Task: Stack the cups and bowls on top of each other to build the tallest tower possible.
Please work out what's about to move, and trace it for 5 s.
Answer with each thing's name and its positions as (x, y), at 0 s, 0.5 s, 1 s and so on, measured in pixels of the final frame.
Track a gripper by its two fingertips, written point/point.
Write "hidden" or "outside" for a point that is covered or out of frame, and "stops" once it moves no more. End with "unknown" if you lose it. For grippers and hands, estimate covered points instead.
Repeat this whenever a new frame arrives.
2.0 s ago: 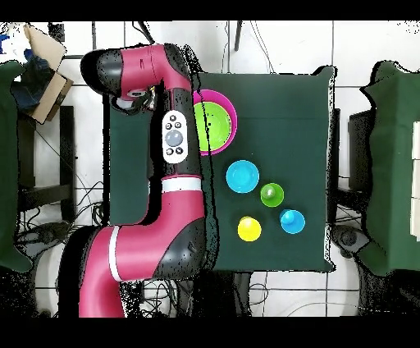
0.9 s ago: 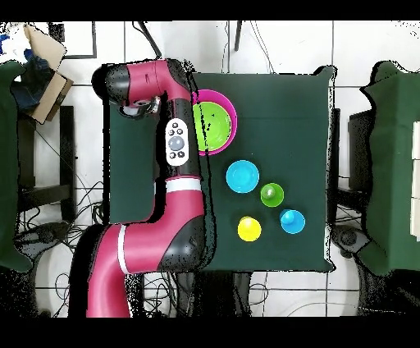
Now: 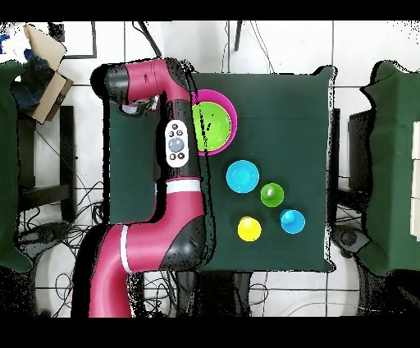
teal bowl: hidden hidden hidden hidden (153, 108) (143, 109) hidden hidden hidden hidden hidden
gripper: (149, 103)/(158, 105) (153, 100)/(153, 100) (153, 100)/(153, 100) (151, 100)/(151, 100) (143, 101)/(143, 101) (127, 106)/(127, 106) (122, 108)/(122, 108) (122, 104)/(122, 104) (120, 108)/(120, 108) (135, 104)/(135, 104) (166, 96)/(166, 96)

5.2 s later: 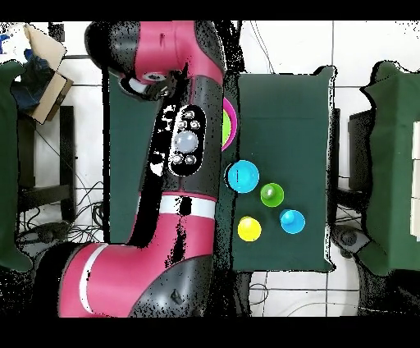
gripper: (180, 92)/(180, 92) (187, 85)/(187, 85) (187, 85)/(187, 85) (194, 85)/(194, 85) (205, 91)/(205, 91) (205, 97)/(205, 97) (197, 98)/(197, 98) (198, 98)/(198, 98) (204, 103)/(204, 103) (206, 111)/(206, 111) (199, 116)/(199, 116)

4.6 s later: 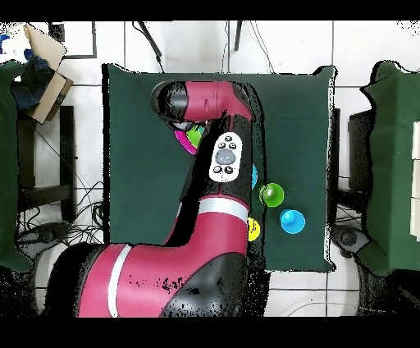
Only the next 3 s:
teal bowl: (215, 120) (211, 125) (207, 127) stops
gripper: (205, 113)/(205, 113) (197, 116)/(197, 116) (189, 116)/(196, 120) (186, 107)/(198, 113) (186, 94)/(198, 101) (186, 84)/(199, 91) (196, 97)/(209, 105)

